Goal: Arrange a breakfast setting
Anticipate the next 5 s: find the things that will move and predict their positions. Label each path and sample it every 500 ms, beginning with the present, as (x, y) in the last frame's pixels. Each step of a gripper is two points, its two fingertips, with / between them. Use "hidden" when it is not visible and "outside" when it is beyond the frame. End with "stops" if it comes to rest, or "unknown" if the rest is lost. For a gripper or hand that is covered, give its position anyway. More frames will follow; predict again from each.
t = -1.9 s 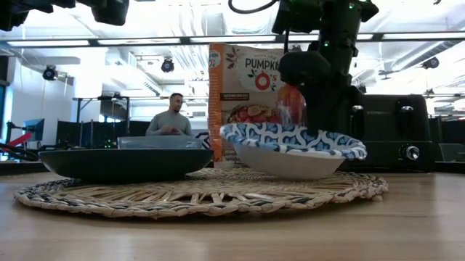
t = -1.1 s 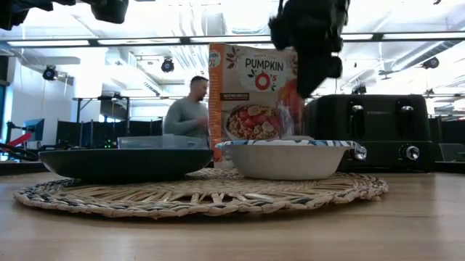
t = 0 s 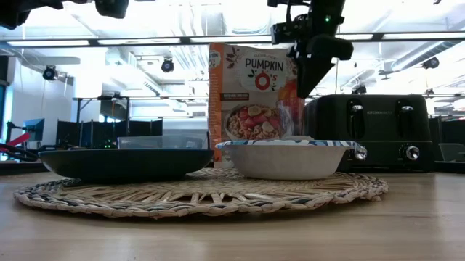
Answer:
white paper bowl with blue patterned rim: (288, 158) (288, 158) (288, 158) (292, 158) (296, 158) (305, 159) stops
clear drinking glass: (296, 135) (296, 135) (297, 133) (283, 130) (268, 127) (259, 114) (262, 114) (270, 121) (272, 124) (272, 126) (273, 128)
robot's right gripper: (304, 98)/(301, 97) (303, 106)/(301, 105) (303, 112)/(303, 111) (284, 92)/(284, 92) (270, 104)/(270, 104) (266, 87)/(266, 87) (272, 90)/(272, 90) (277, 96)/(277, 96) (277, 96)/(277, 96) (280, 97)/(280, 97) (281, 97)/(280, 98)

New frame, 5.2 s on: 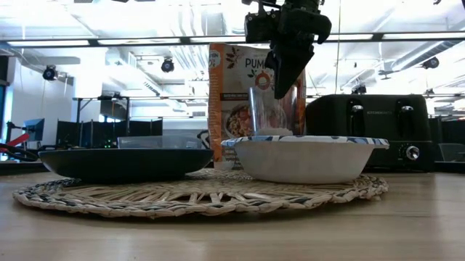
robot's left gripper: outside outside outside outside (174, 4)/(173, 2) (178, 15)/(177, 12) (182, 35)/(187, 35) (186, 58)/(193, 61) (193, 80)/(204, 83) (211, 87)/(221, 89) (220, 90)/(228, 89)
robot's right gripper: (282, 97)/(280, 99) (270, 55)/(268, 58) (269, 42)/(268, 41) (275, 65)/(273, 65) (281, 78)/(281, 78) (282, 68)/(282, 68) (283, 63)/(283, 63) (285, 67)/(285, 67) (290, 72)/(290, 72) (296, 73)/(296, 73) (296, 73)/(295, 73)

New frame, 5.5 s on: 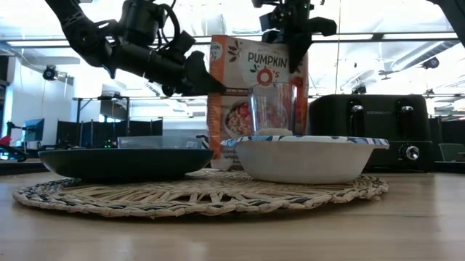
Pumpkin O's cereal bag: (257, 104) (257, 104) (259, 103) (254, 96) (239, 73) (220, 61) (203, 44) (190, 26) (166, 24) (138, 35) (126, 42)
robot's left gripper: (219, 92)/(226, 89) (220, 94)/(226, 91) (241, 120)/(243, 119) (228, 108)/(228, 108) (214, 73)/(214, 73) (195, 47)/(195, 47) (175, 23)/(175, 23) (160, 4)/(160, 4) outside outside (126, 1)/(126, 1)
robot's right gripper: (293, 73)/(293, 73) (280, 70)/(280, 70) (277, 68)/(277, 68) (276, 60)/(276, 60) (279, 30)/(279, 30) (290, 0)/(290, 0) (306, 6)/(306, 6) (311, 31)/(311, 31) (332, 56)/(332, 56) (344, 81)/(344, 81) (349, 85)/(349, 85)

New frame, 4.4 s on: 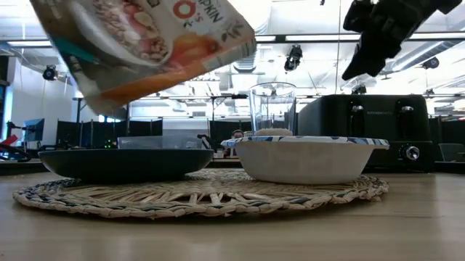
Pumpkin O's cereal bag: (142, 33) (124, 45) (138, 33) (142, 18) (138, 30) (178, 25) (202, 22) (232, 25) (265, 25) (272, 25) (268, 28)
robot's left gripper: outside (126, 1)/(126, 1) outside outside outside outside outside outside outside outside outside

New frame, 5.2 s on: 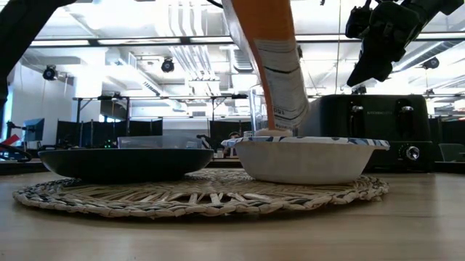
Pumpkin O's cereal bag: (266, 29) (264, 32) (262, 35) (261, 43) (260, 51) (257, 49) (243, 34) (202, 32) (161, 29) (147, 26) (151, 17)

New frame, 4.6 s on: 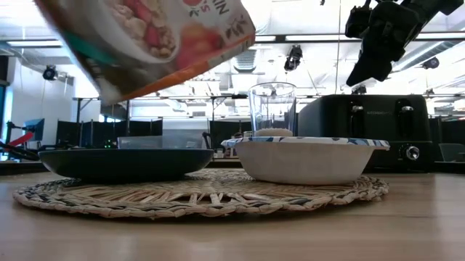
Pumpkin O's cereal bag: (145, 25) (153, 15) (129, 43) (106, 71) (87, 89) (85, 92) (90, 97) (91, 101) (92, 105) (94, 107) (97, 108)
robot's left gripper: outside outside (124, 1)/(124, 1) (102, 44)/(102, 44) (87, 65)/(87, 65) (85, 67)/(85, 67) (97, 78)/(97, 78) (97, 100)/(97, 100) (92, 107)/(92, 107) (92, 110)/(92, 111) (82, 118)/(90, 121)

